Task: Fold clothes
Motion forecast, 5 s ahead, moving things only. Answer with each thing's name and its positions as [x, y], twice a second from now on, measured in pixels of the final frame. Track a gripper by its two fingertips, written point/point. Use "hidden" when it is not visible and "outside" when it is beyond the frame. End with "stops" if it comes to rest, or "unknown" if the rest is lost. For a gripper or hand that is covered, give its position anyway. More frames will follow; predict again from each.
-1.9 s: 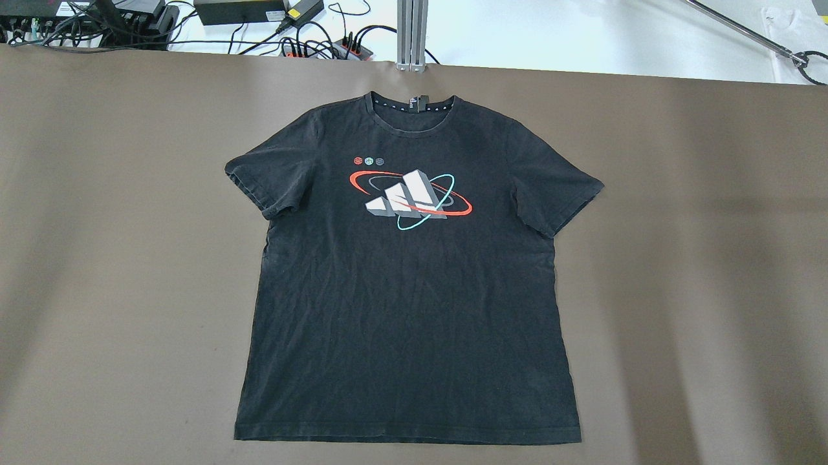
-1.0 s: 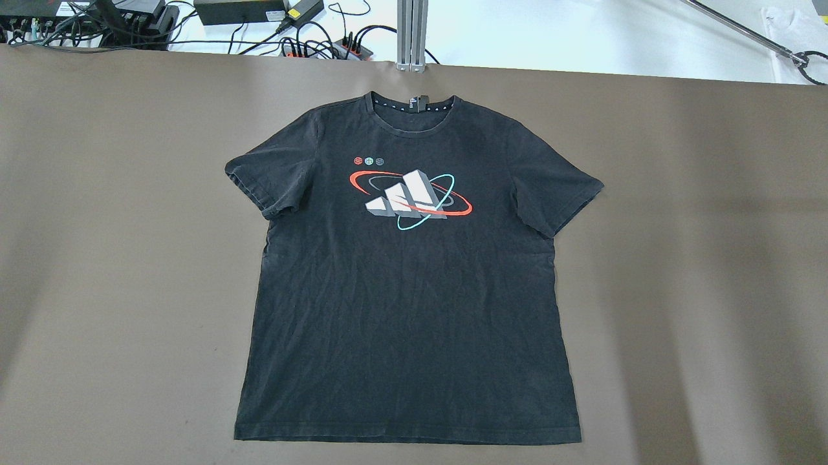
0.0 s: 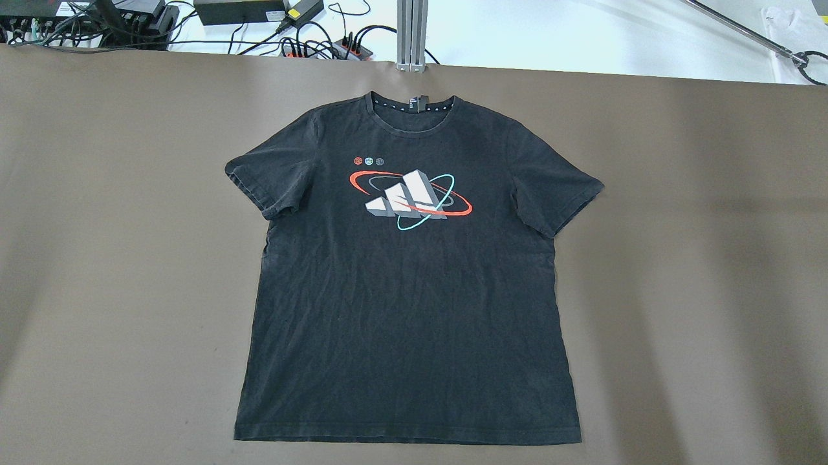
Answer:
robot's right gripper: outside [728, 197]/[776, 185] [646, 208]/[686, 202] [610, 203]/[643, 200] [599, 191]/[624, 188] [598, 185]/[617, 183] [605, 182]/[606, 182] [593, 178]/[593, 178] [542, 184]/[542, 184] [500, 172]/[500, 172] [489, 174]/[490, 174]

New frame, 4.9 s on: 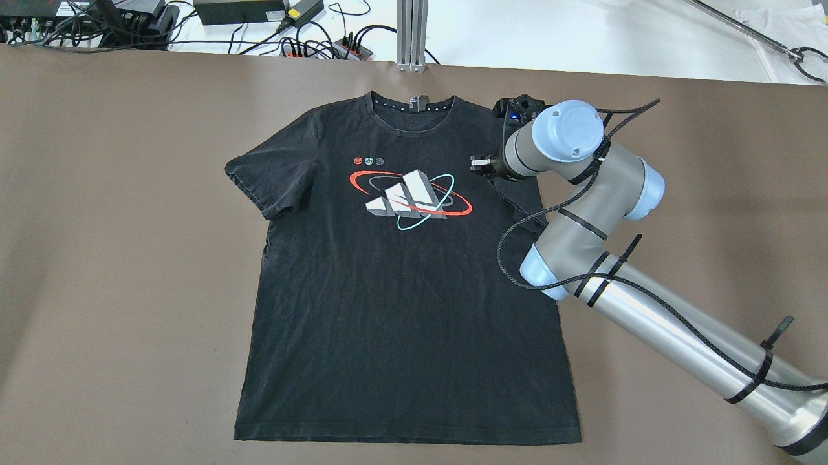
robot's left gripper: outside outside [77, 150]/[116, 162] [176, 157]/[200, 165] [213, 168]/[230, 174] [226, 170]/[238, 174] [232, 166]/[242, 169] [228, 161]/[243, 166] [229, 163]/[239, 166] [241, 166]/[241, 166] [285, 142]/[286, 142]
robot's right gripper: [489, 173]/[490, 173] [475, 174]/[504, 175] [470, 177]/[511, 179] [463, 192]/[505, 194] [458, 201]/[500, 205] [459, 201]/[501, 206] stops

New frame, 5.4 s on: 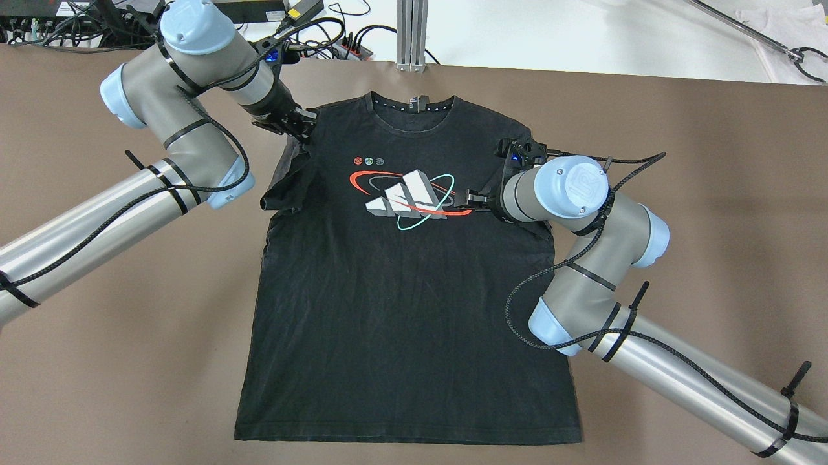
robot's left gripper: [329, 147]/[331, 147] [348, 160]/[349, 160] [336, 169]/[347, 168] [321, 207]/[344, 206] [304, 220]/[327, 220] [288, 227]/[311, 227] [270, 235]/[295, 235] [250, 255]/[292, 247] [224, 294]/[271, 283] [219, 300]/[266, 289] [217, 304]/[264, 292]
robot's right gripper: [464, 204]/[505, 209] [464, 204]/[505, 209] [464, 204]/[505, 208] [465, 204]/[506, 209] [462, 207]/[504, 212] [459, 210]/[500, 215] [478, 239]/[520, 243] [513, 320]/[556, 329] [547, 405]/[589, 420] [562, 433]/[601, 447] [571, 439]/[590, 446]

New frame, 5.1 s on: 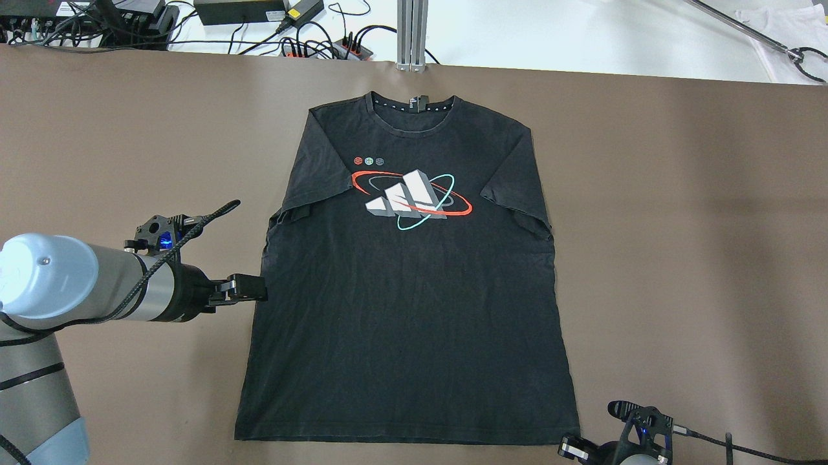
robot's left gripper: [217, 304]/[264, 293] [212, 336]/[259, 321] [206, 404]/[247, 392] [221, 434]/[243, 428] [227, 442]/[239, 439] [239, 443]/[244, 441] [243, 441]/[244, 441] [233, 442]/[251, 437] [229, 442]/[256, 435] [241, 430]/[242, 429] [216, 433]/[217, 432]
robot's right gripper: [572, 441]/[588, 446] [577, 445]/[577, 445] [573, 443]/[573, 443] [572, 443]/[573, 443] [572, 443]/[572, 443] [572, 443]/[572, 443] [572, 443]/[572, 443] [572, 443]/[572, 443] [572, 443]/[572, 443] [570, 443]/[570, 443] [574, 456]/[574, 456]

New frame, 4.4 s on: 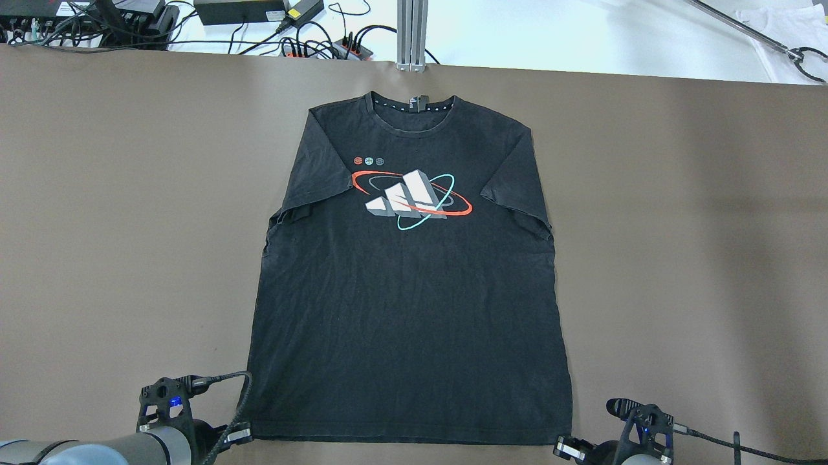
black T-shirt: [410, 278] [404, 287] [402, 292] [404, 287] [409, 219] [408, 207] [408, 199] [408, 192] stops
robot's left gripper: [242, 431]/[243, 431] [219, 431]/[221, 431] [226, 417]/[227, 416] [250, 298]/[251, 297] [227, 203]/[228, 203] [241, 150]/[242, 150] [265, 131]/[266, 131] [267, 130]/[270, 129] [263, 126]/[286, 117] stops
robot's right gripper: [571, 443]/[571, 443] [572, 453]/[572, 453] [567, 452]/[568, 452] [570, 329]/[570, 329] [602, 214]/[602, 214] [577, 152]/[577, 152] [560, 132]/[561, 132] [559, 132]/[559, 132] [543, 127]/[557, 130] [527, 165]/[555, 175] [532, 236]/[565, 249]

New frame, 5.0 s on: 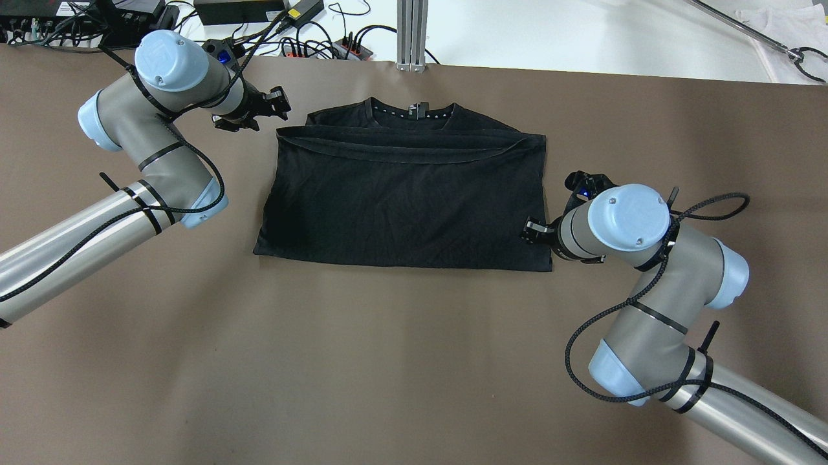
black T-shirt: [408, 191] [408, 191] [408, 191] [408, 191] [408, 191] [408, 207] [410, 226] [428, 284] [444, 336] stops
robot's left gripper: [261, 127]/[286, 117] [262, 129]/[289, 118] [260, 131]/[286, 120] [258, 131]/[285, 120] [255, 132]/[281, 121] [254, 132]/[281, 121] [256, 133]/[283, 122] [260, 136]/[286, 125] [258, 145]/[285, 133] [255, 202]/[285, 187] [272, 265]/[301, 249]
robot's right gripper: [533, 238]/[566, 251] [534, 255]/[564, 266] [538, 257]/[563, 266] [541, 259]/[560, 265] [547, 261]/[554, 264] [544, 262]/[544, 262] [535, 359]/[535, 359] outside outside [471, 443]/[528, 452] [471, 427]/[526, 437]

